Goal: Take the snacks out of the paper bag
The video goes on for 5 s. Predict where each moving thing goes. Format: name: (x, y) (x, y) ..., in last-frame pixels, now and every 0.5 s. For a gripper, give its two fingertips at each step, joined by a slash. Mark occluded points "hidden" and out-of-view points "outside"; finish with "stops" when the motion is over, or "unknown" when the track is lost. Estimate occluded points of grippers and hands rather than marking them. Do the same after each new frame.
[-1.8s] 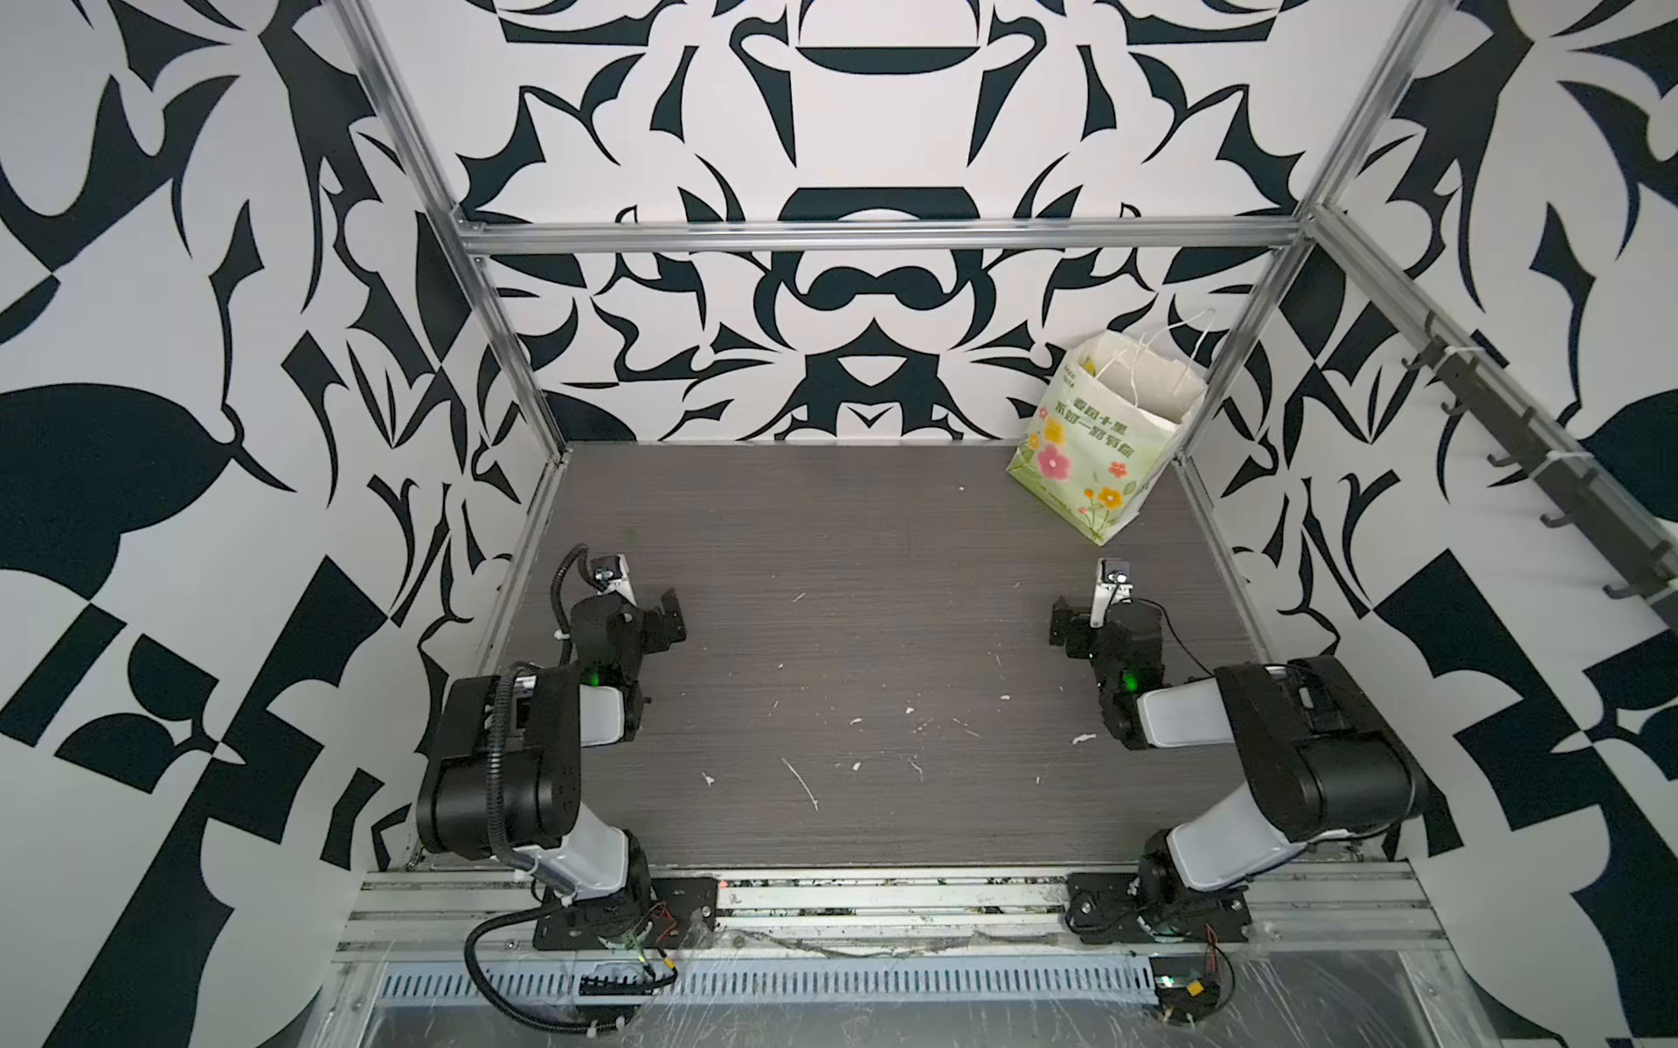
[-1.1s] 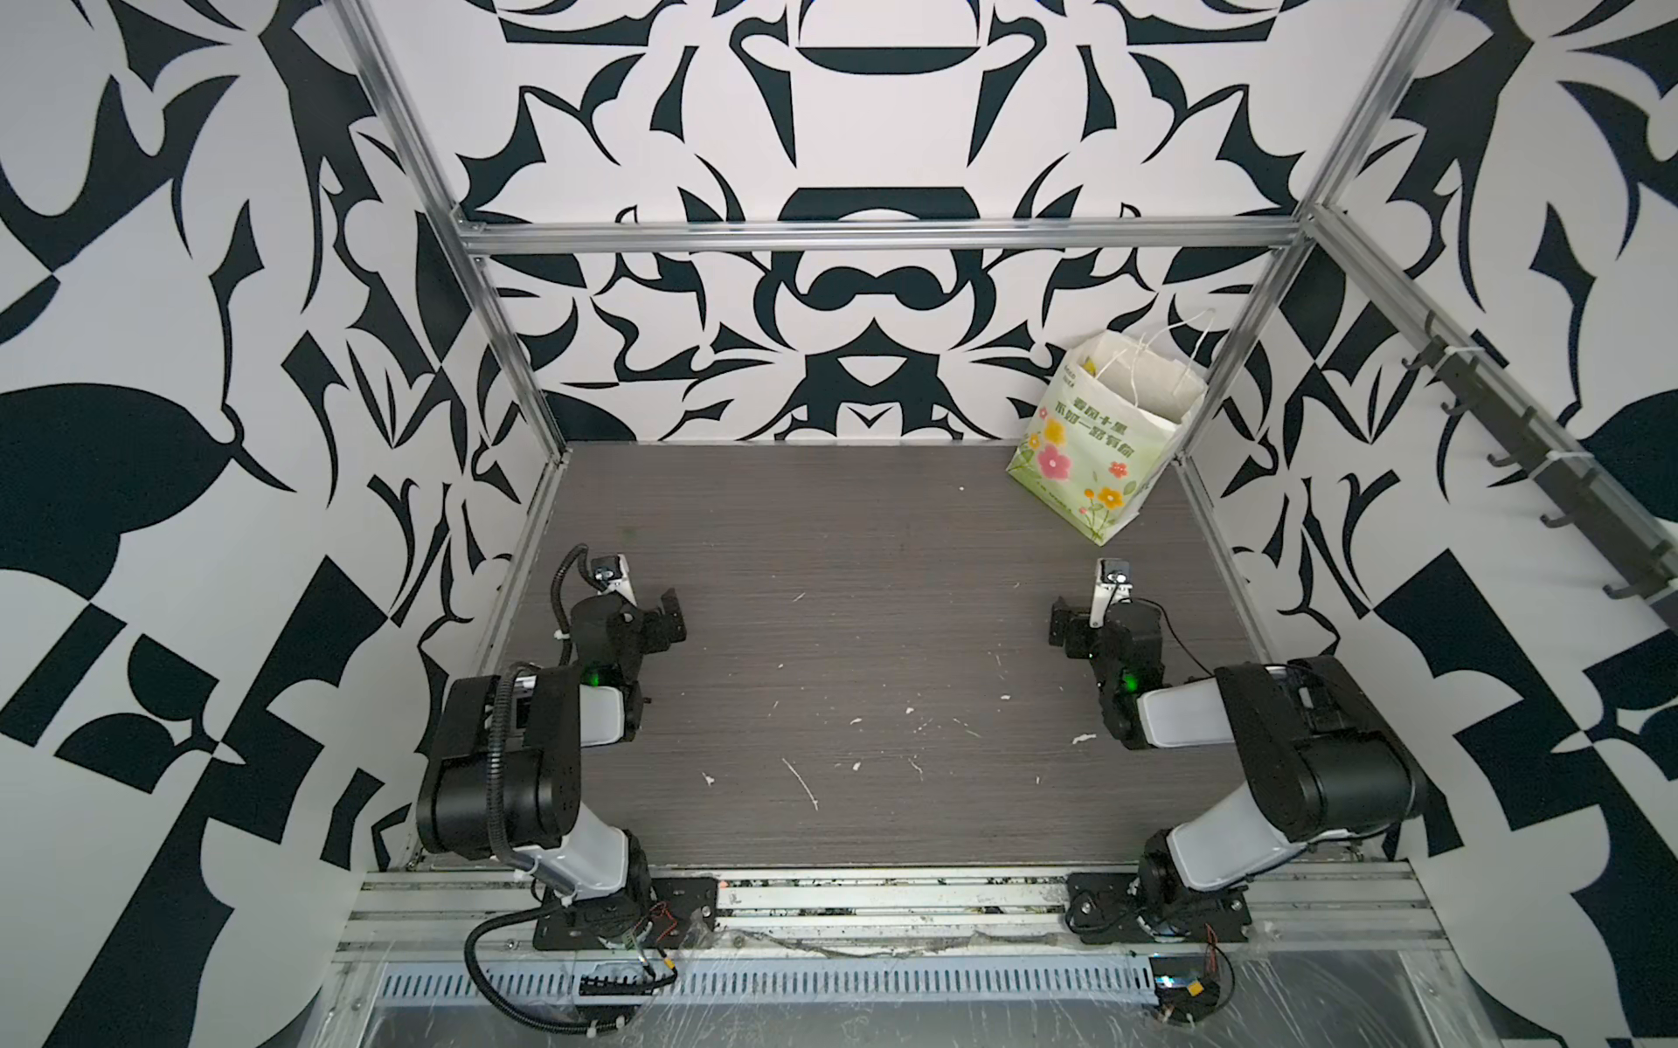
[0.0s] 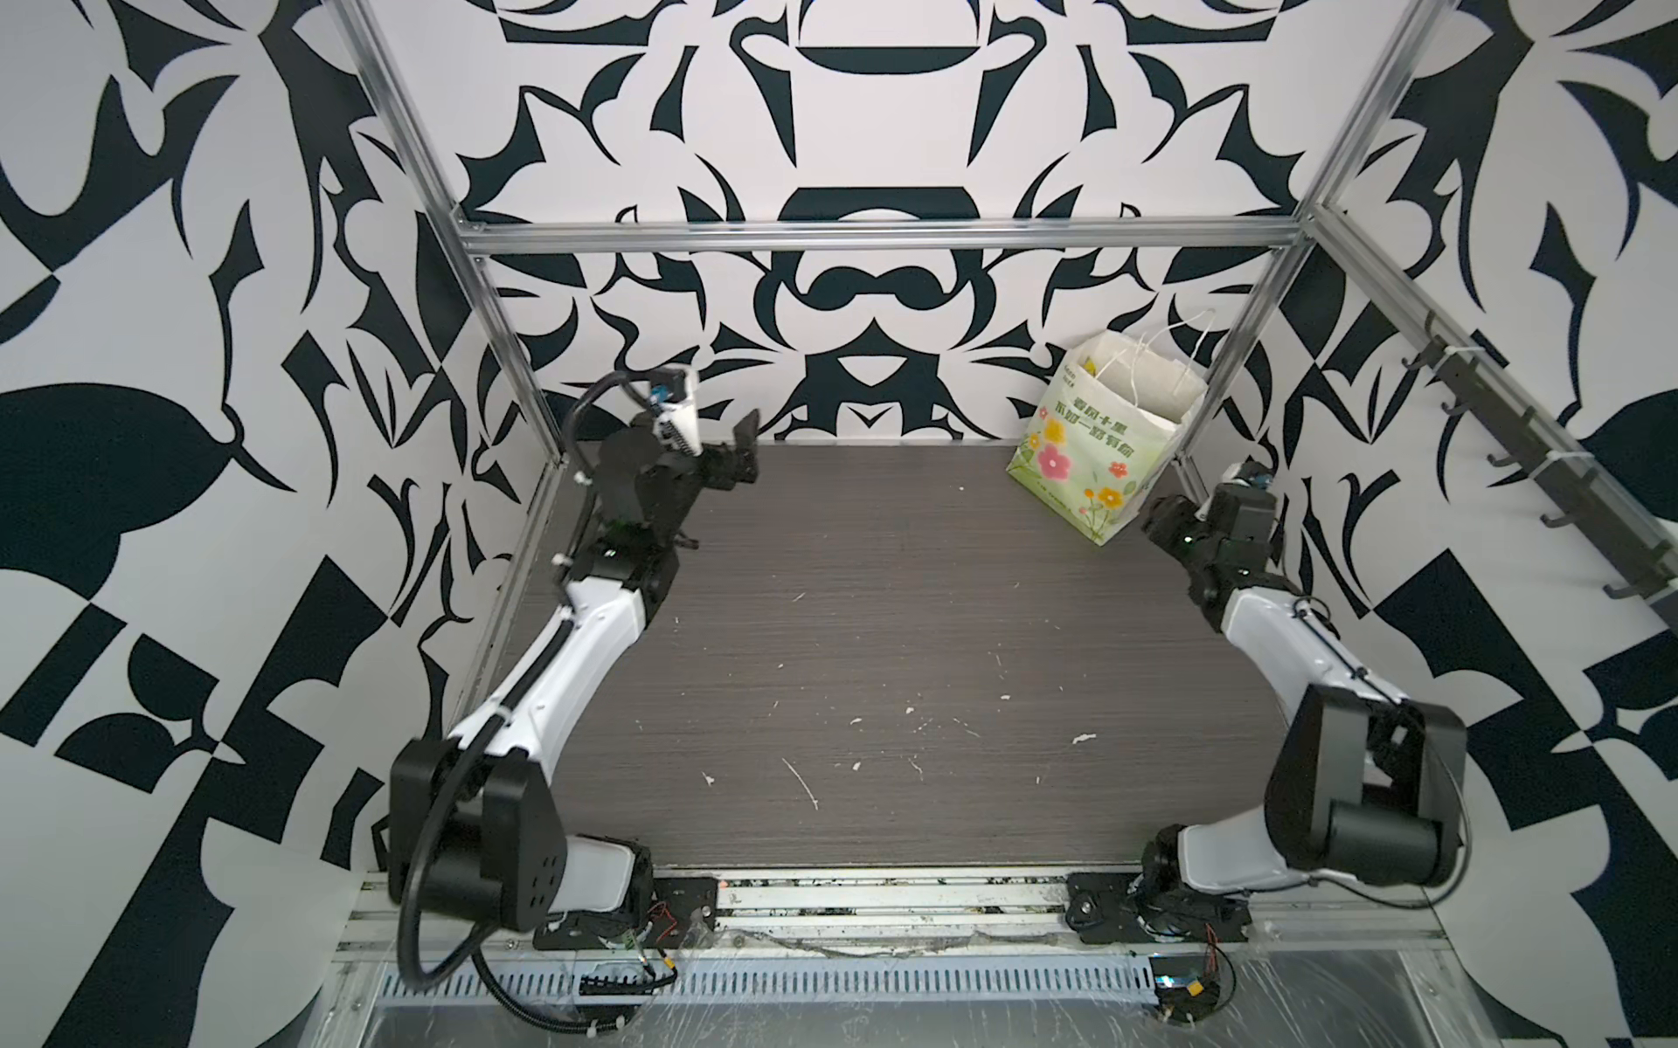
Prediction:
floral paper bag: (1106, 435) (1106, 435) (1106, 435) (1106, 435) (1101, 435) (1044, 431) (978, 439) (910, 475) (876, 500) (860, 514) (860, 514)
yellow snack packet: hidden hidden hidden hidden hidden (1012, 390) (954, 398) (873, 438) (835, 468) (818, 485) (818, 485)
teal snack packet: hidden hidden hidden hidden hidden hidden (984, 424) (911, 459) (880, 486) (868, 500) (868, 500)
robot's left gripper: (684, 406)/(756, 416) (793, 455)/(848, 469) (795, 481)/(846, 494) (803, 495)/(853, 511) (823, 505)/(871, 525) (832, 503)/(878, 524) (831, 503)/(877, 527) (801, 510)/(851, 538) (672, 514)/(731, 522) (676, 517)/(712, 510) (727, 559)/(755, 553)
robot's right gripper: (1154, 503)/(1183, 525) (1185, 489)/(1194, 500) (1186, 482)/(1187, 484) (1163, 439)/(1165, 441) (1122, 449)/(1122, 449) (1058, 442)/(1058, 442) (988, 443)/(989, 444) (921, 466)/(921, 467) (869, 433)/(868, 433) (1054, 389)/(1059, 394) (993, 597)/(998, 600)

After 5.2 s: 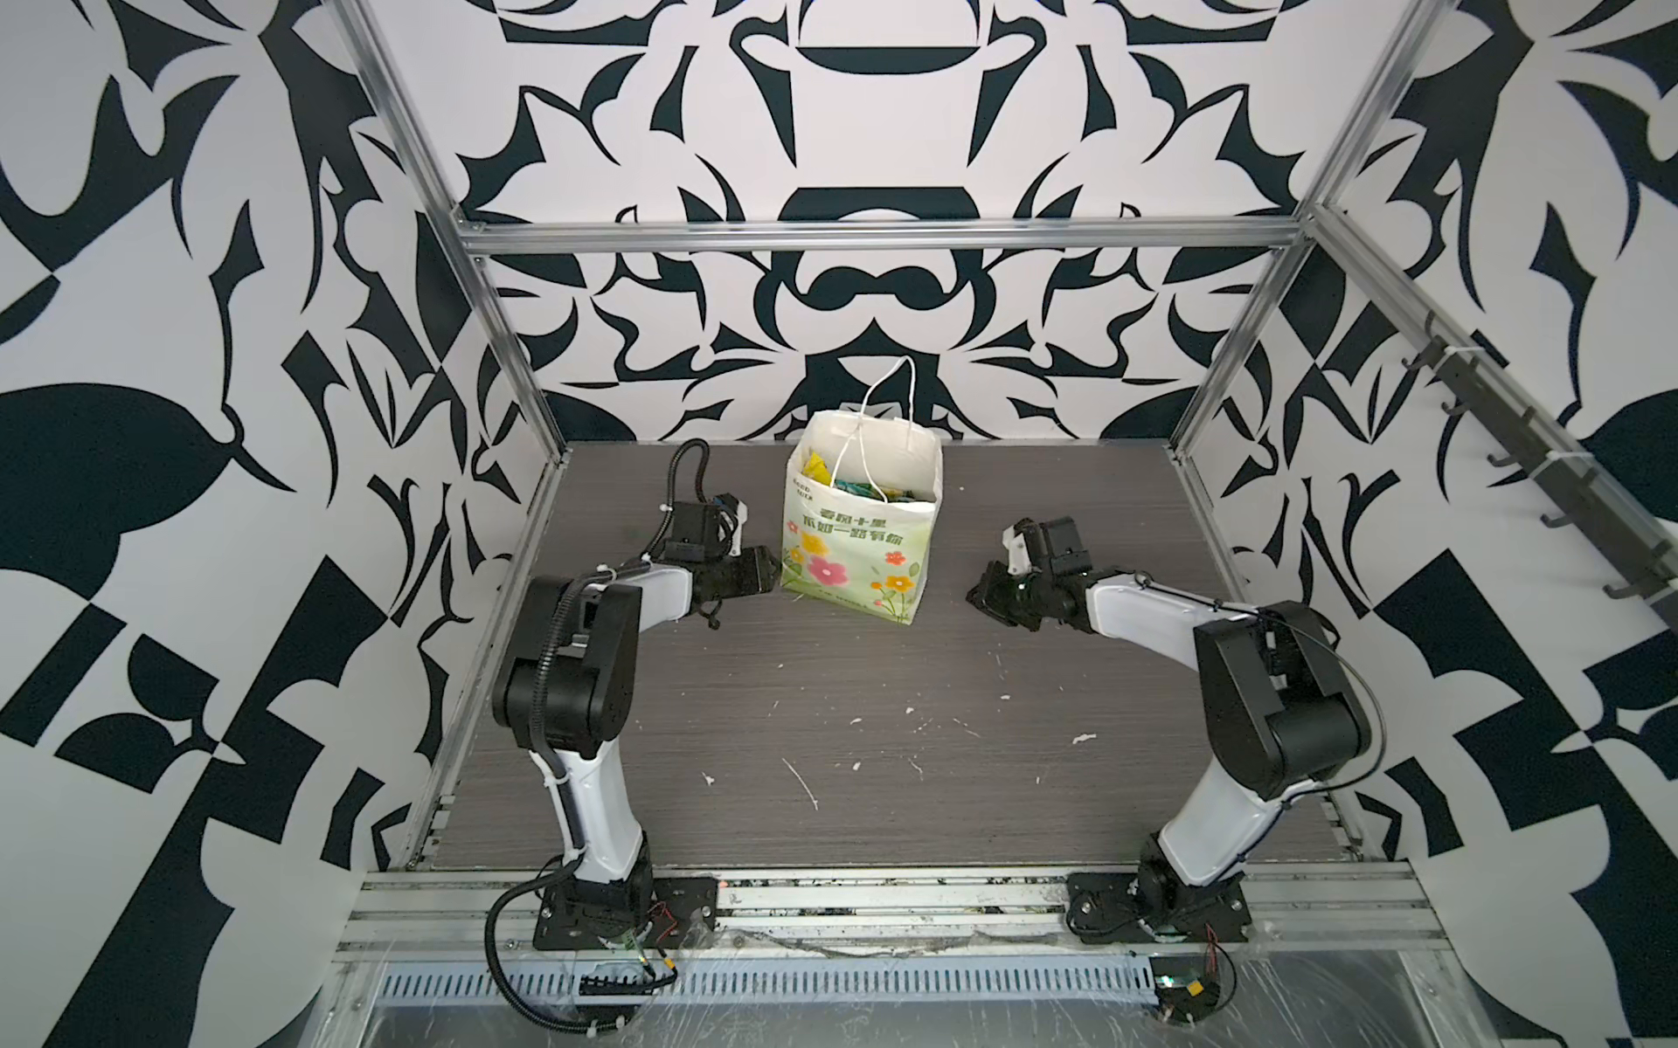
floral paper bag: (860, 514) (885, 511) (889, 511) (889, 511) (889, 511) (889, 511) (886, 508) (878, 493) (876, 498) (910, 569) (905, 575)
yellow snack packet: (818, 485) (841, 489) (844, 490) (844, 490) (844, 490) (844, 490) (844, 490) (842, 484) (842, 514) (860, 567) (857, 576)
green and orange snack packet: hidden hidden hidden hidden hidden hidden hidden hidden (905, 516) (928, 590) (919, 606)
teal snack packet: (868, 500) (889, 498) (891, 498) (891, 498) (891, 498) (891, 498) (891, 498) (886, 485) (884, 485) (921, 561) (918, 573)
robot's left gripper: (751, 573)/(780, 568) (789, 592)/(819, 589) (770, 559)/(810, 561) (775, 384)/(830, 399) (802, 421)/(848, 435) (824, 422)/(851, 433) (840, 426)/(841, 427) (834, 409)/(835, 410) (845, 451)/(847, 452) (860, 505)/(861, 506) (860, 491)/(861, 492)
robot's right gripper: (969, 598)/(975, 601) (973, 558)/(983, 562) (1058, 499)/(1088, 516) (969, 433)/(1001, 440) (934, 449)/(958, 452) (948, 450)/(948, 450) (943, 449)/(943, 449) (935, 429)/(935, 429) (925, 432)/(928, 433) (959, 468)/(982, 467) (909, 523)/(931, 517)

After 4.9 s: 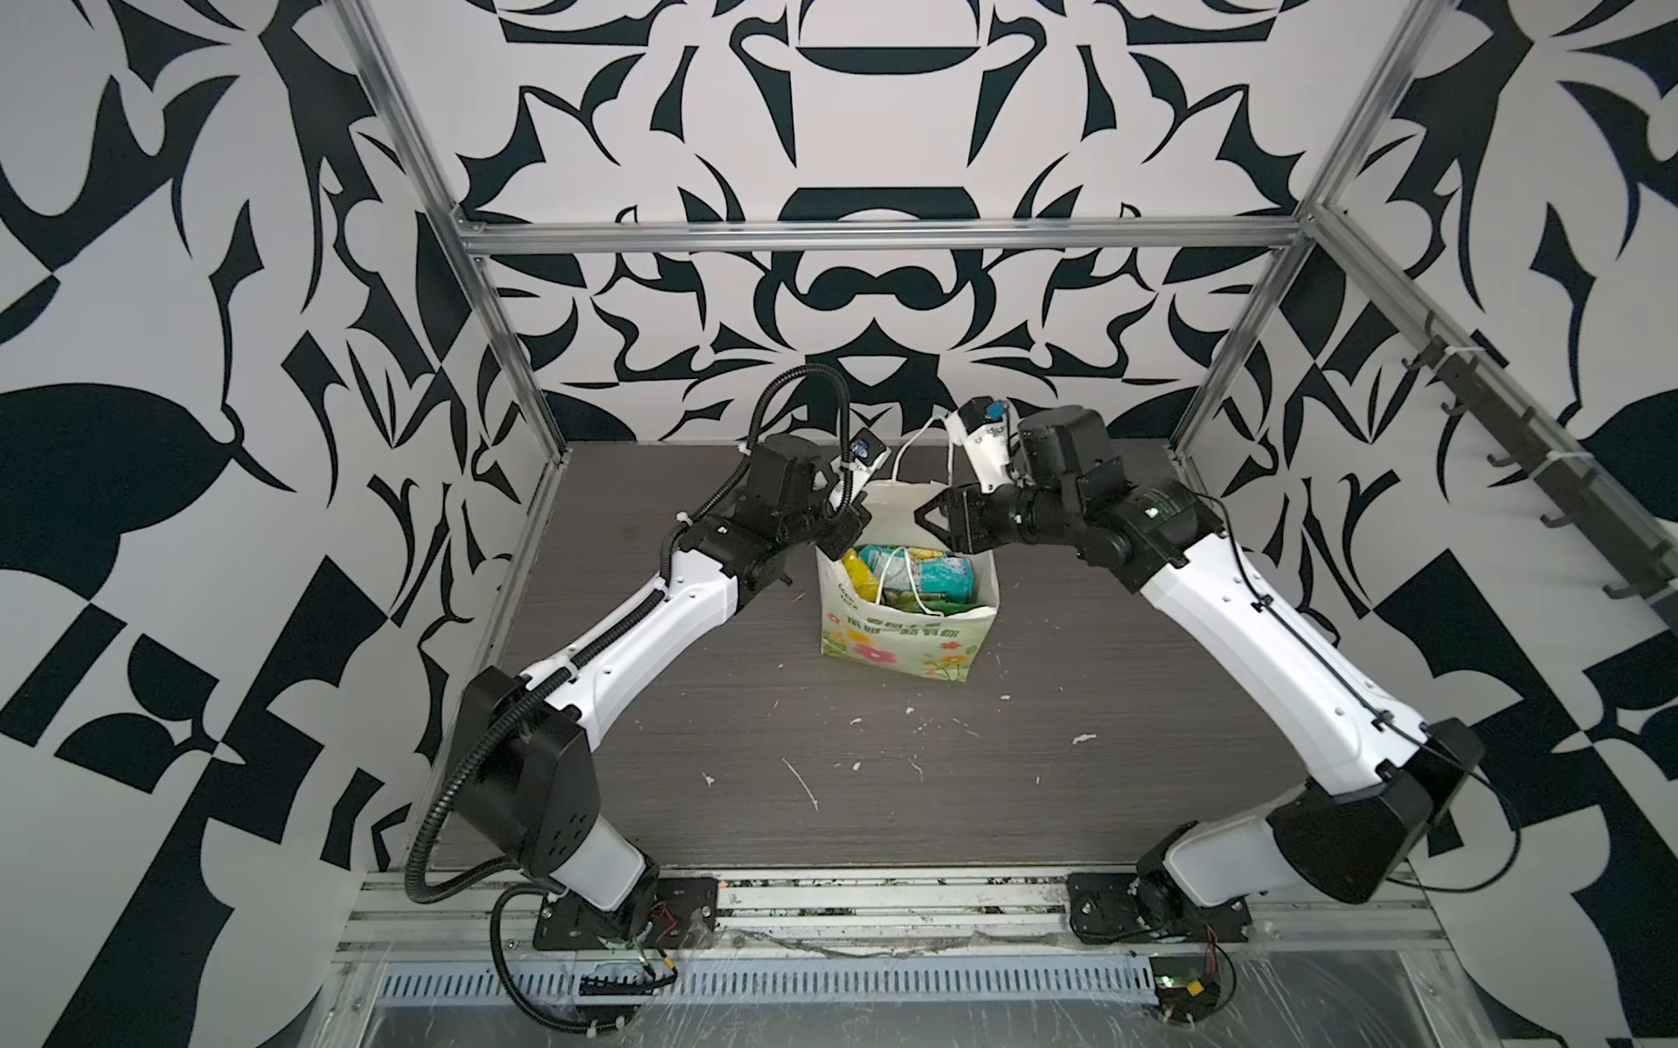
floral paper bag: (907, 579) (897, 558) (902, 521) (900, 527) (897, 533) (887, 539) (878, 545) stops
yellow snack packet: (860, 579) (844, 563) (863, 534) (860, 541) (858, 548) (849, 557) (842, 561) (858, 538) (926, 496) (1034, 463) (1071, 549)
green and orange snack packet: (923, 608) (905, 597) (933, 561) (930, 569) (927, 576) (916, 585) (905, 592) (900, 592) (886, 592) stops
teal snack packet: (920, 576) (907, 558) (912, 519) (911, 529) (910, 539) (903, 548) (894, 555) (885, 553) (874, 544) stops
robot's left gripper: (860, 493)/(861, 494) (862, 467)/(863, 468) (863, 452)/(865, 453) (850, 465)/(852, 467) (851, 464)/(852, 465) (849, 467)/(850, 467) (836, 471)/(837, 472) (823, 466)/(824, 467) stops
robot's right gripper: (918, 513)/(941, 507) (906, 534)/(932, 532) (888, 466)/(917, 464) (868, 510)/(898, 499) (849, 542)/(878, 533) (837, 545)/(852, 541) (844, 540)/(844, 539) (872, 512)/(872, 512) (947, 468)/(947, 468) (1061, 433)/(1061, 433) (1083, 516)/(1083, 516)

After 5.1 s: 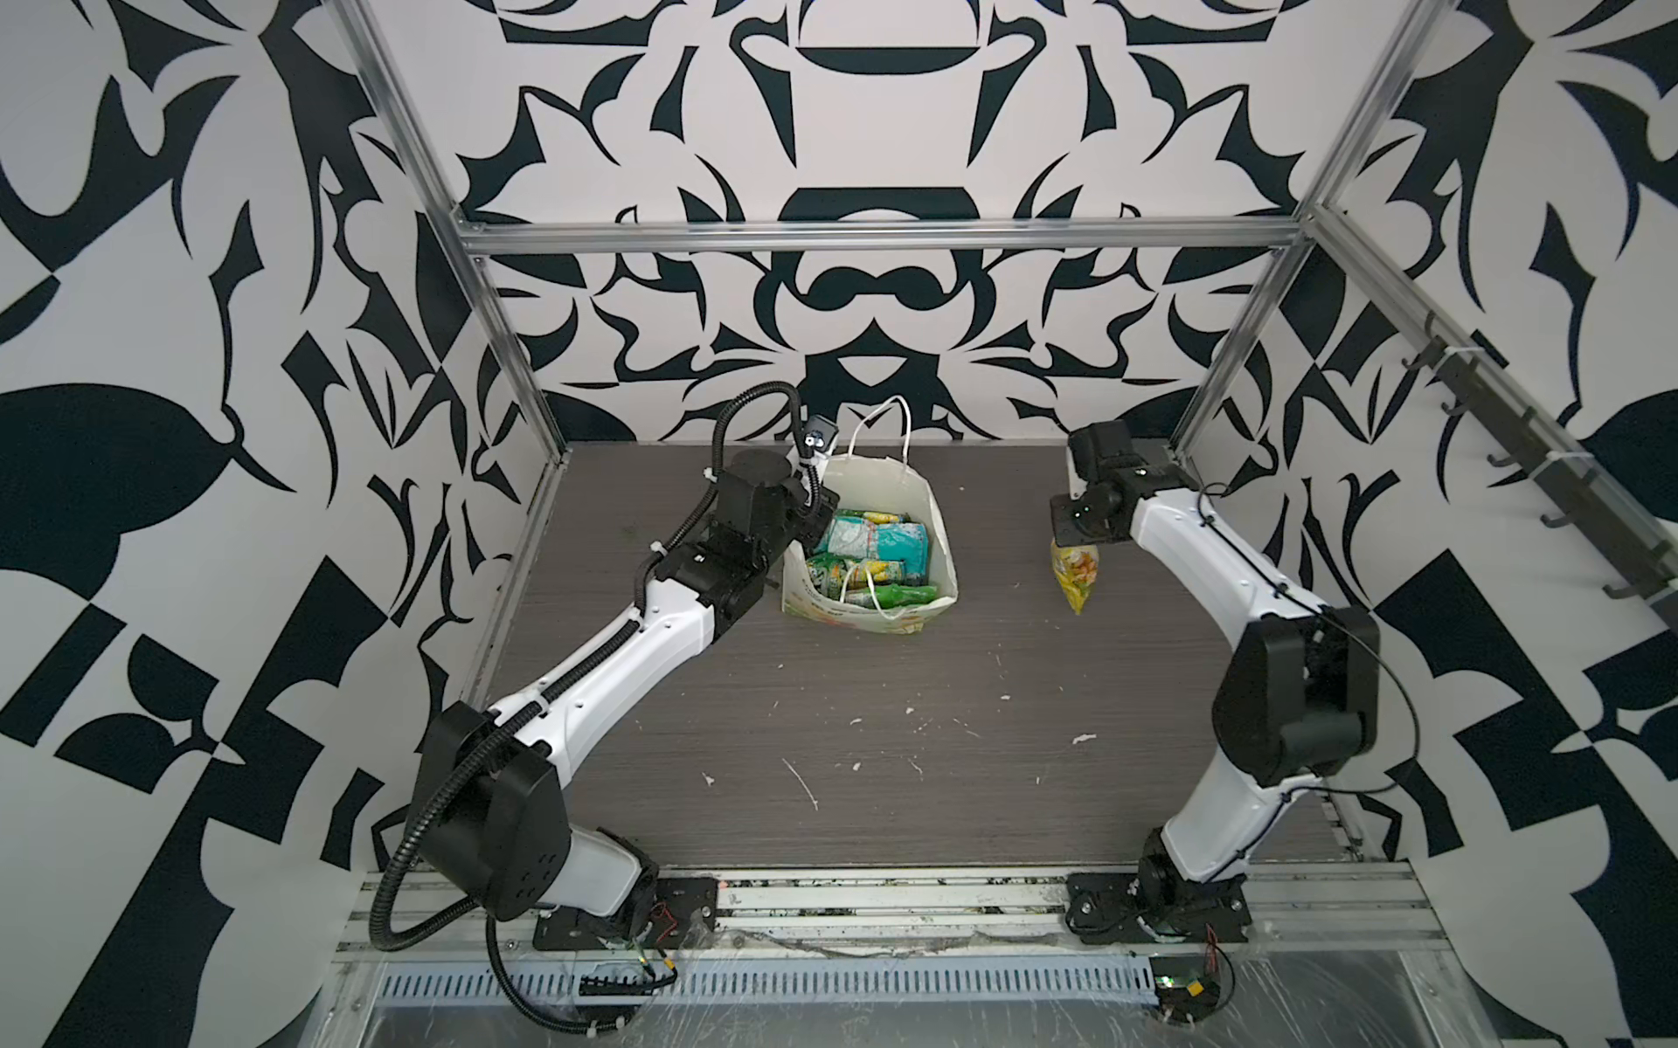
floral paper bag: (868, 545) (868, 545) (868, 545) (868, 545) (868, 545) (868, 545) (868, 545) (865, 536) (862, 497) (863, 453) (878, 503)
yellow snack packet: (1075, 563) (1029, 564) (1015, 561) stops
green and orange snack packet: (884, 592) (884, 592) (884, 592) (884, 592) (884, 592) (883, 592) (878, 590) (866, 574) (862, 532) (874, 488) (888, 533)
teal snack packet: (873, 545) (873, 545) (873, 545) (873, 545) (873, 545) (873, 545) (873, 545) (872, 534) (867, 497) (865, 442) (878, 493)
robot's left gripper: (817, 468)/(819, 469) (818, 469)/(820, 470) (818, 469)/(820, 470) (819, 470)/(821, 470) (820, 470)/(821, 470) (820, 470)/(821, 471) (821, 470)/(822, 471) (823, 462)/(824, 462) (812, 426)/(814, 427) (819, 417)/(820, 418) (852, 490)/(854, 491)
robot's right gripper: (1079, 525)/(1079, 525) (1002, 532)/(1007, 529) (1052, 478)/(1089, 479) (1016, 561)/(1025, 563) (1003, 561)/(1016, 564) (950, 475)/(984, 470) (908, 519)/(936, 511) (921, 475)/(923, 474) (912, 430)/(912, 430) (897, 406)/(897, 406) (905, 459)/(912, 458)

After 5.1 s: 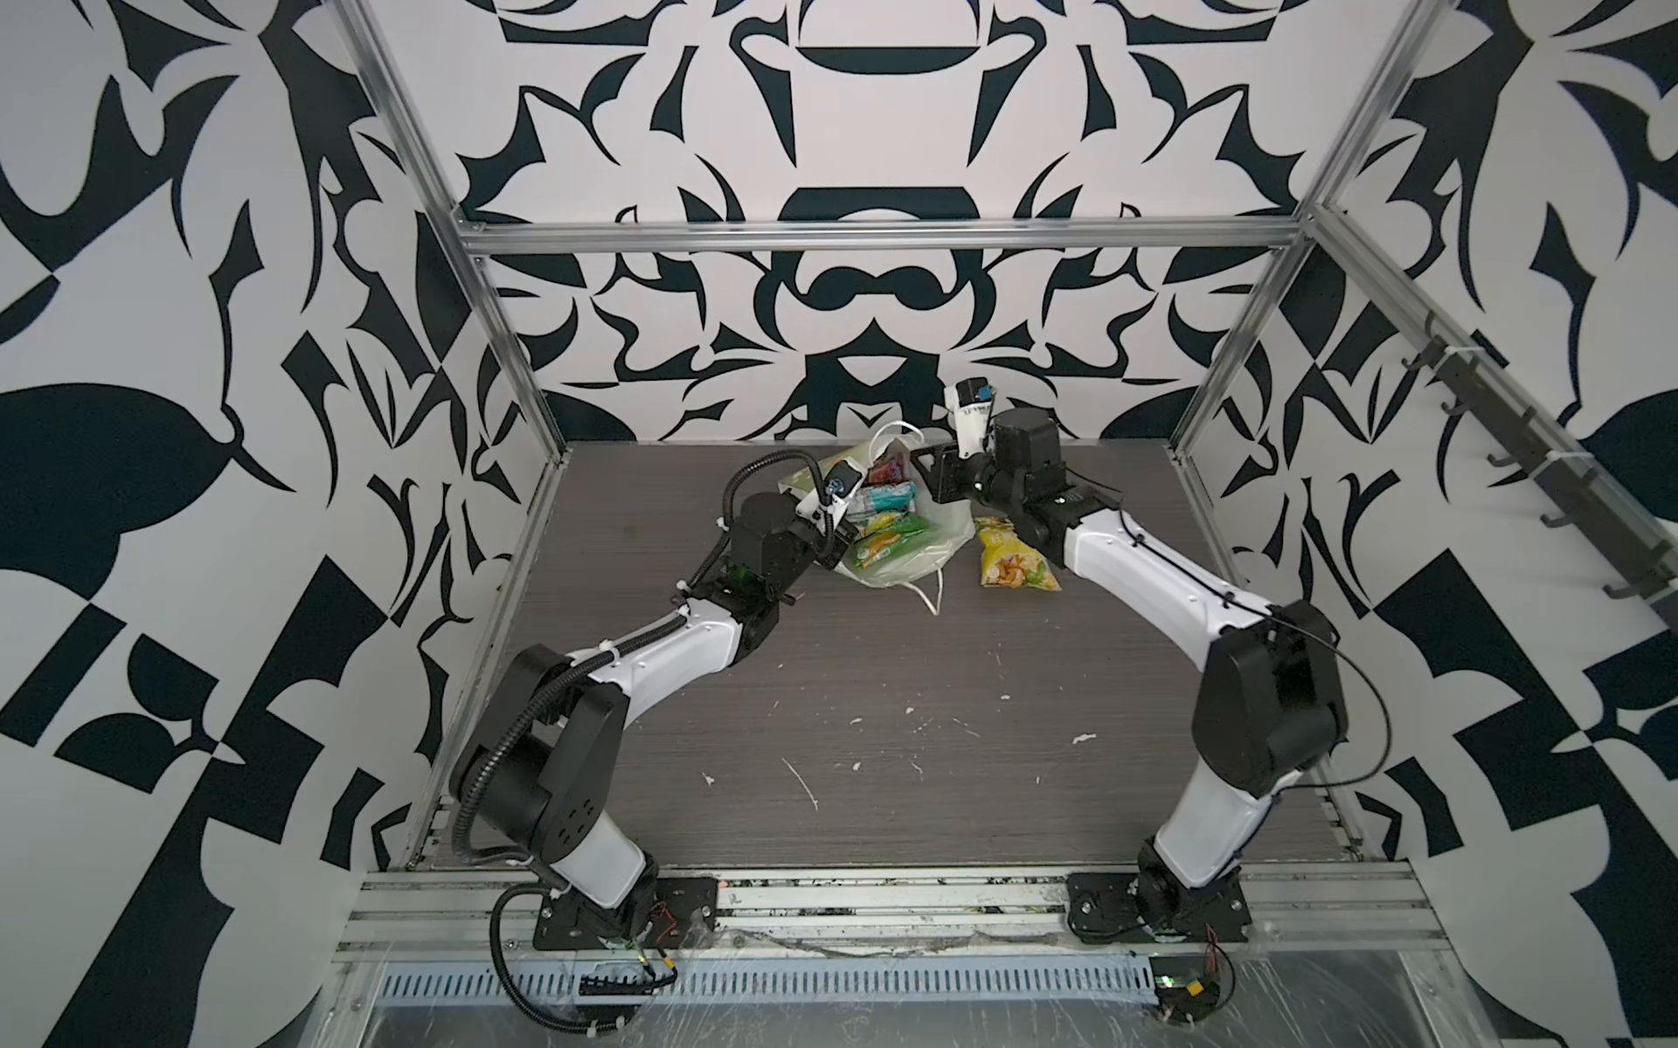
green and orange snack packet: (891, 542) (894, 547) (899, 551) (899, 556) (899, 556) (902, 545) (917, 527) (984, 514) (1084, 516) (1119, 517) (1097, 527)
teal snack packet: (881, 503) (884, 508) (890, 515) (895, 520) (897, 525) stops
robot's left gripper: (851, 490)/(853, 491) (858, 505)/(859, 506) (867, 519)/(868, 520) stops
robot's right gripper: (910, 455)/(923, 453) (940, 503)/(956, 500) (901, 562)/(914, 565) (899, 560)/(918, 567) (898, 565)/(902, 567) (905, 538)/(905, 538) (923, 531)/(923, 531) (981, 520)/(981, 520) (1118, 512)/(1118, 513) (1123, 517)/(1123, 517) (1102, 529)/(1102, 529)

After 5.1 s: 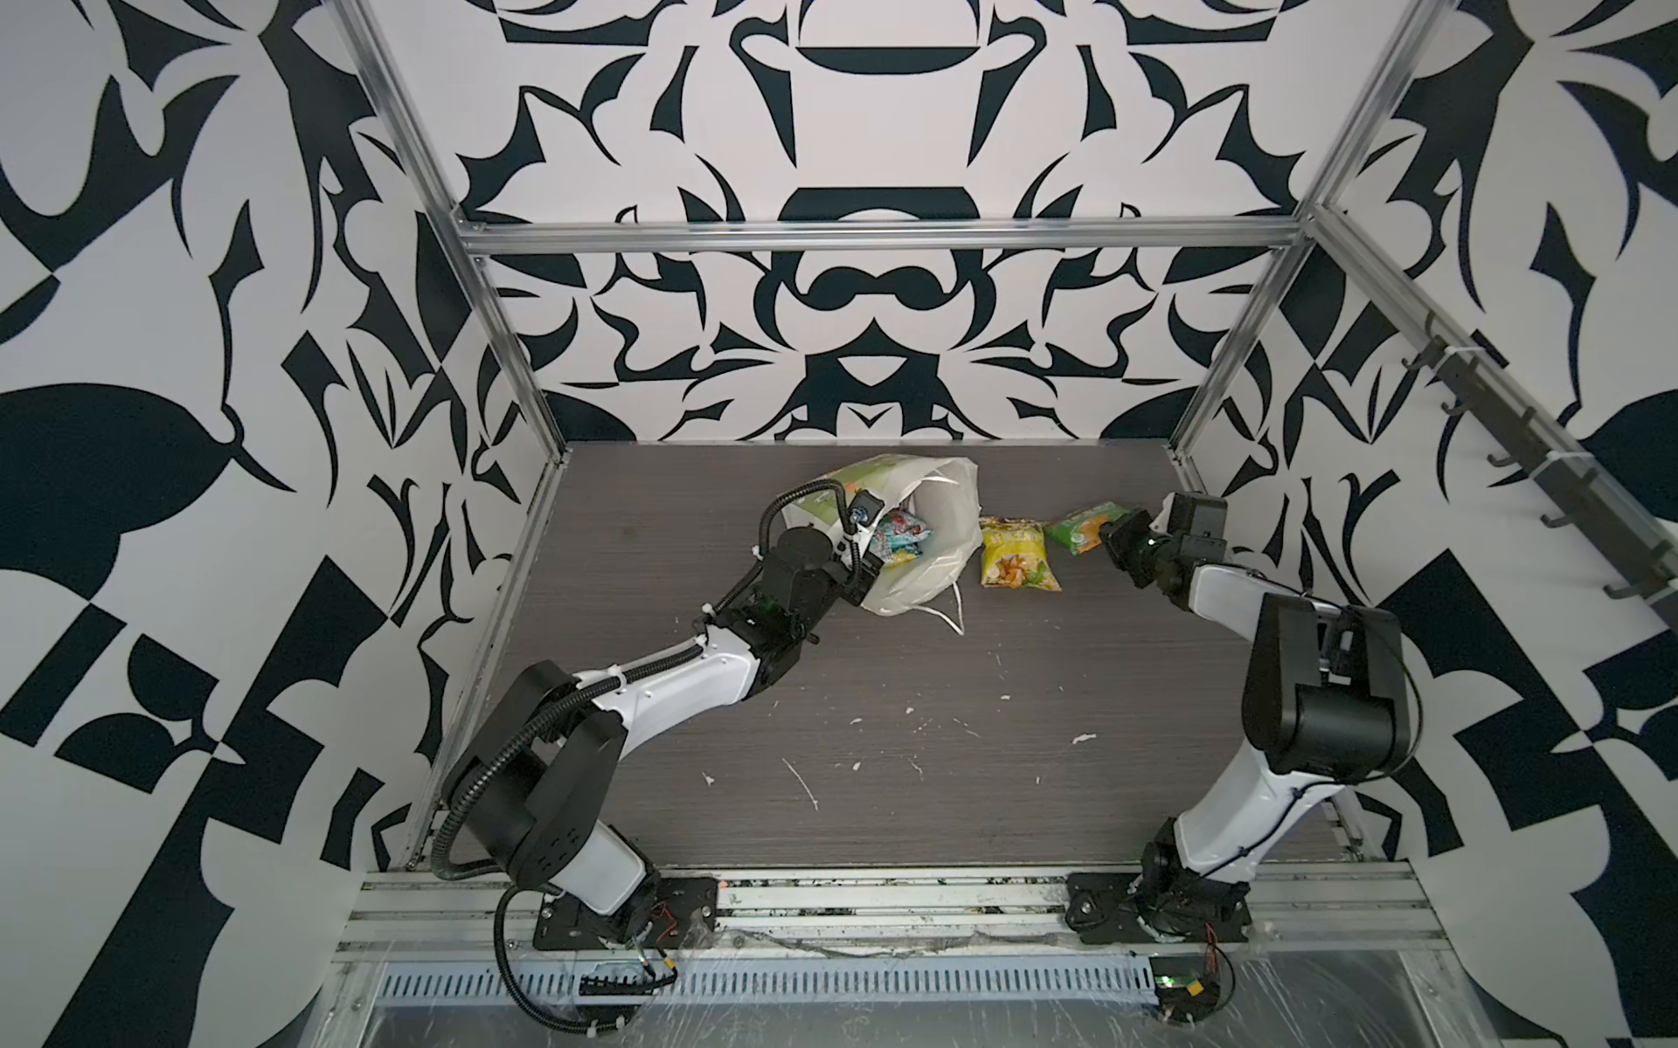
robot's right gripper: (1101, 532)/(1101, 532) (1096, 550)/(1102, 559) (1103, 551)/(1112, 569) (1071, 502)/(1088, 518) (935, 533)/(949, 539) (904, 544)/(919, 554) (891, 547)/(906, 561) (892, 533)/(907, 556) (887, 534)/(893, 545) (890, 536)/(890, 536) (907, 540)/(907, 540)

